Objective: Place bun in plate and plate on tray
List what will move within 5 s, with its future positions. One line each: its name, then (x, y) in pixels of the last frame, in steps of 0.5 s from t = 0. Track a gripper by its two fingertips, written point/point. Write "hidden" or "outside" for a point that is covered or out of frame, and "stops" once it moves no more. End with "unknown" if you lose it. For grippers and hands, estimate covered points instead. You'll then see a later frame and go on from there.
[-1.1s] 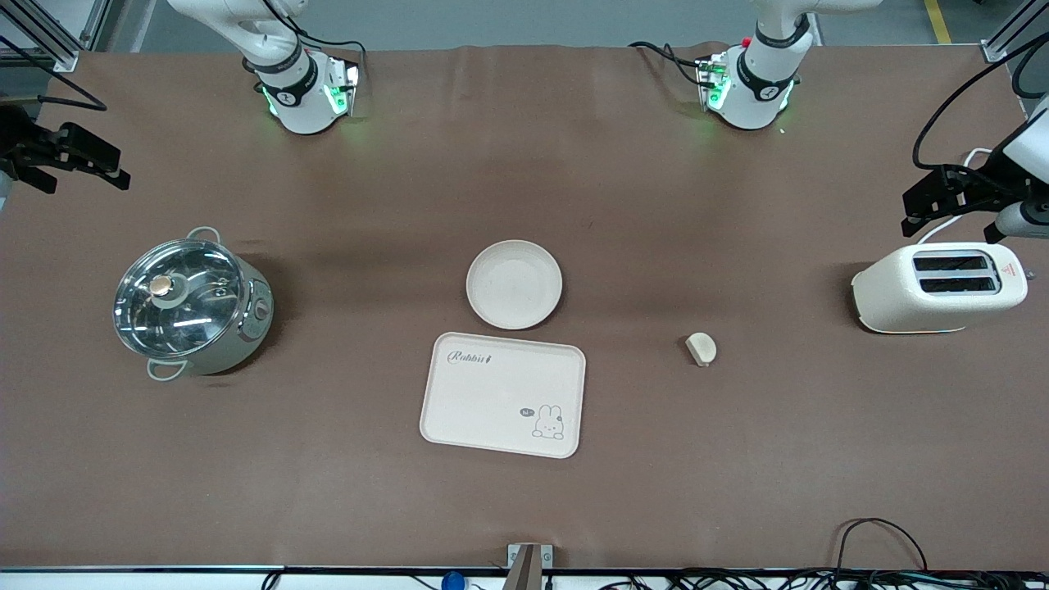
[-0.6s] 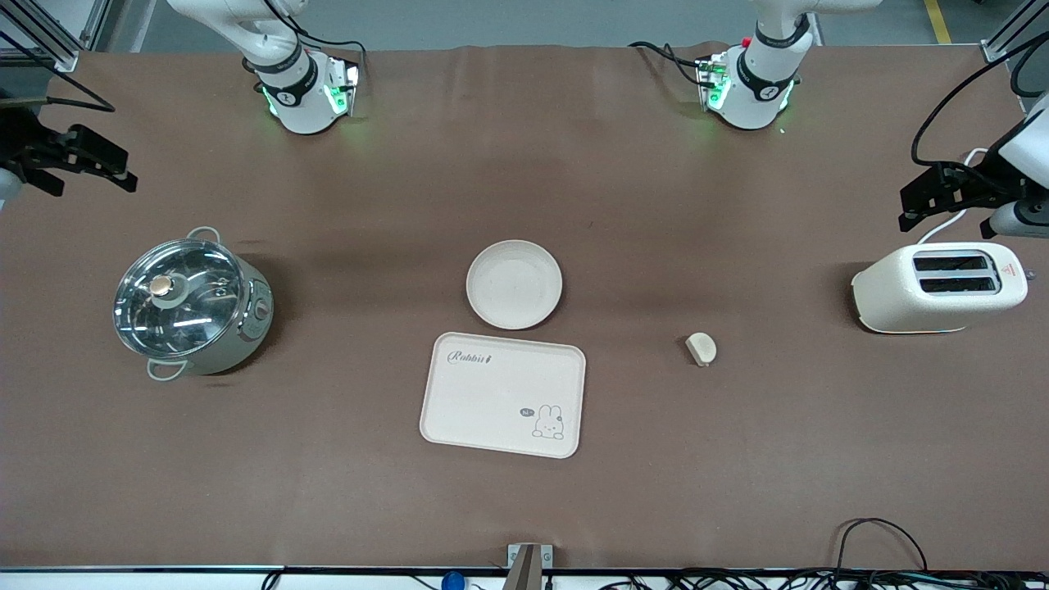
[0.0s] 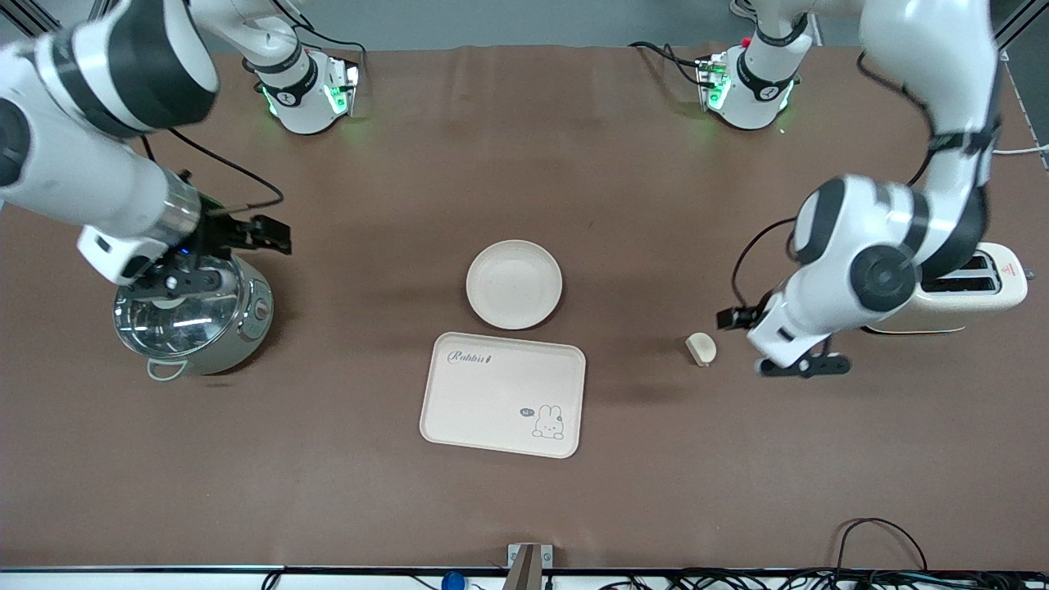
small white bun: (701, 347) (701, 347) (701, 348) (668, 340) (592, 320) hidden (506, 298) (506, 300) (501, 315) (490, 351) (478, 394)
round cream plate: (515, 284) (515, 284) (515, 284) (515, 284) (515, 284) (515, 284) (515, 284) (515, 287) (514, 303) (506, 339) (494, 384)
robot's left gripper: (727, 326)/(778, 323) (694, 355)/(735, 348) (686, 350)/(714, 346) (681, 349)/(688, 348) (562, 303)/(567, 302) (519, 283)/(533, 280) (506, 290)/(546, 281) (528, 304)/(571, 298) (640, 346)/(691, 347) (771, 307)/(837, 310) (878, 227)/(954, 231)
robot's right gripper: (233, 255)/(289, 249) (345, 270)/(395, 268) (373, 280)/(421, 278) (395, 272)/(440, 272) (428, 262)/(469, 264) (453, 268)/(483, 271) (458, 276)/(478, 278) (469, 282)/(471, 282) (472, 288)/(474, 288) (465, 324)/(467, 324) (450, 368)/(452, 369)

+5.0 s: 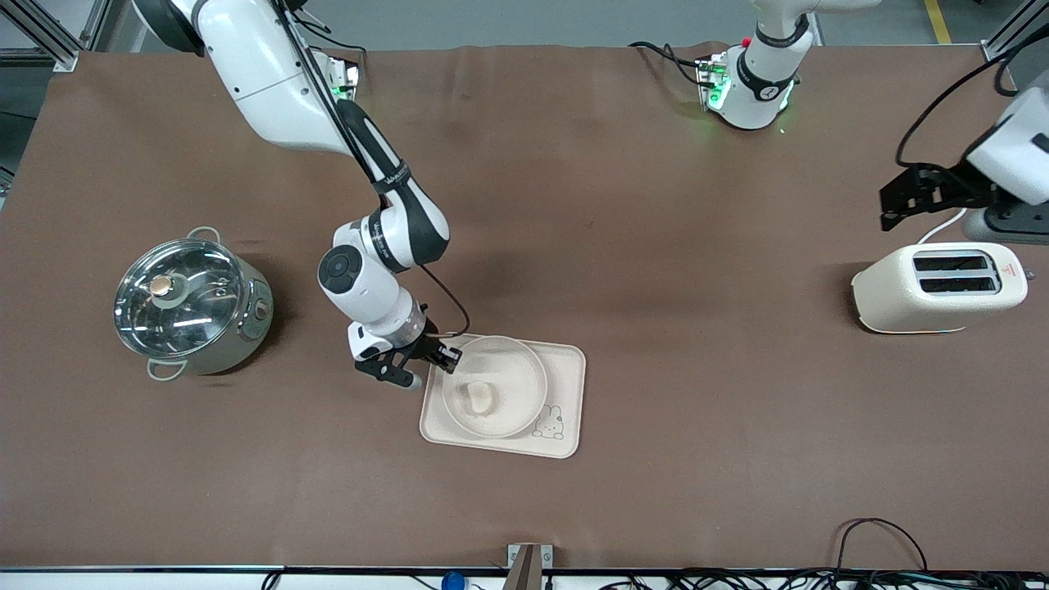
robot's left gripper: (884, 226)/(961, 230) (892, 224)/(971, 232) (876, 225)/(951, 235) (924, 231)/(999, 236) (908, 231)/(983, 238) stops
robot's right gripper: (450, 369)/(451, 370) (451, 373)/(452, 373) (454, 380)/(455, 380) (443, 384)/(450, 386) (430, 375)/(463, 387) (420, 362)/(457, 375) (323, 314)/(368, 323) (173, 226)/(228, 226) (47, 181)/(111, 179) (6, 152)/(83, 148) outside/(76, 154)

